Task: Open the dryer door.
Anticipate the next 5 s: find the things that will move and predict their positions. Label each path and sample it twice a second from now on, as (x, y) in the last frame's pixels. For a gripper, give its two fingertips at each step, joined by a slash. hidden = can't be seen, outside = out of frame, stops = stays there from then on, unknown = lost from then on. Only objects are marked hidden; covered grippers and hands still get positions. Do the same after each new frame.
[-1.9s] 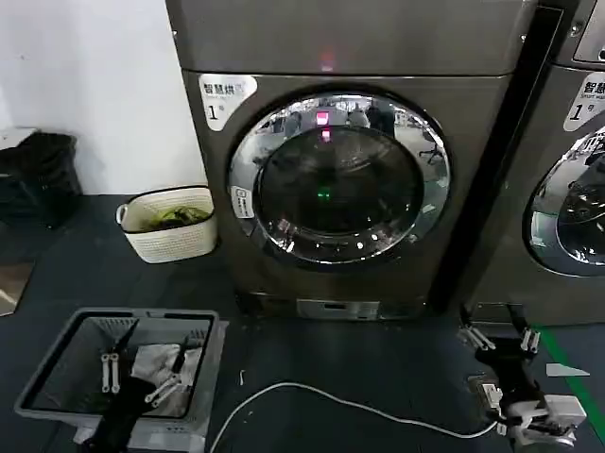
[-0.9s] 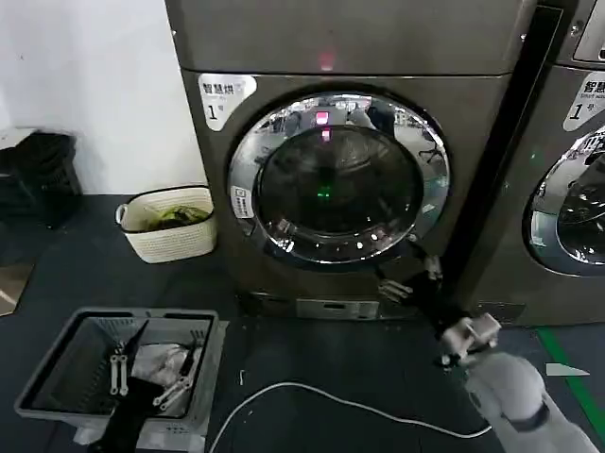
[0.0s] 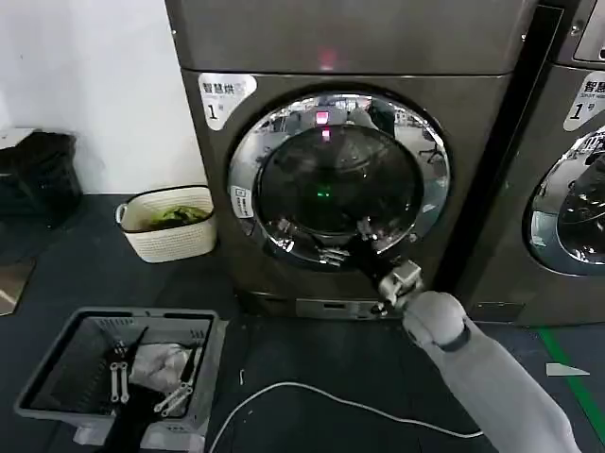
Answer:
round chrome and glass dryer door: (338, 178) (338, 178) (338, 178) (338, 178) (338, 178) (338, 180) (337, 186) (335, 192) (342, 208) (354, 231) (359, 241)
robot's left gripper: (150, 327)/(195, 343) (148, 329)/(194, 344) (144, 329)/(190, 344) (142, 332)/(189, 347) (141, 334)/(188, 349) (141, 335)/(188, 350) (138, 333)/(185, 347) (114, 323)/(163, 335) (104, 305)/(152, 316) (125, 286)/(169, 299) (159, 260)/(198, 277)
robot's right gripper: (294, 218)/(321, 196) (271, 212)/(298, 189) (260, 204)/(286, 182) (243, 201)/(270, 180) (233, 198)/(259, 177) (224, 202)/(248, 179) (221, 214)/(241, 186) (231, 238)/(243, 204) (262, 292)/(260, 249) (322, 335)/(310, 285) (406, 307)/(408, 258)

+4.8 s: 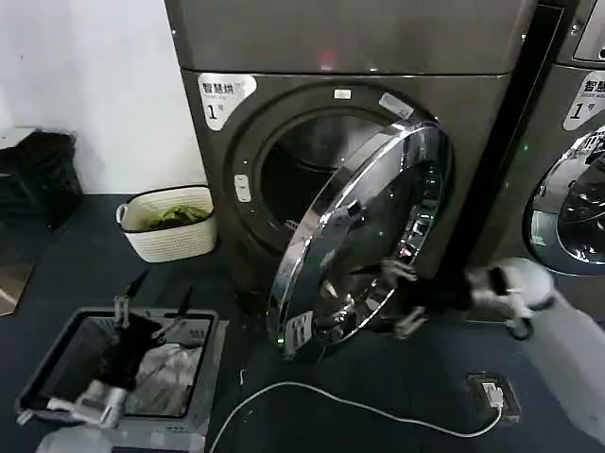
round chrome and glass dryer door: (359, 241) (359, 241) (359, 243) (372, 251) (401, 270) (495, 291) (541, 269) (545, 263) (549, 256) stops
robot's left gripper: (142, 270)/(184, 286) (184, 240)/(220, 259) (258, 237)/(289, 263) (303, 233)/(331, 262) (352, 230)/(378, 262) (405, 226)/(429, 261) (459, 223)/(482, 261) (454, 223)/(476, 259) (467, 229)/(490, 267) (387, 266)/(402, 304) (290, 315)/(283, 339)
robot's right gripper: (371, 316)/(366, 266) (467, 280)/(487, 239) outside outside outside outside stops

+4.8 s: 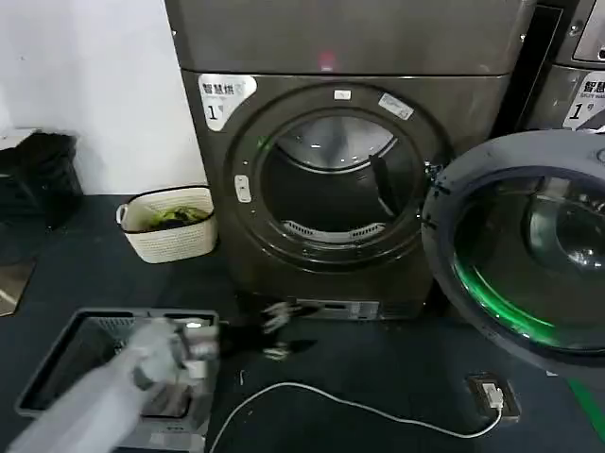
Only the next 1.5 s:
robot's left gripper: (338, 302)/(340, 334) (226, 315)/(209, 328) (167, 352)/(142, 345) (158, 360)/(132, 350)

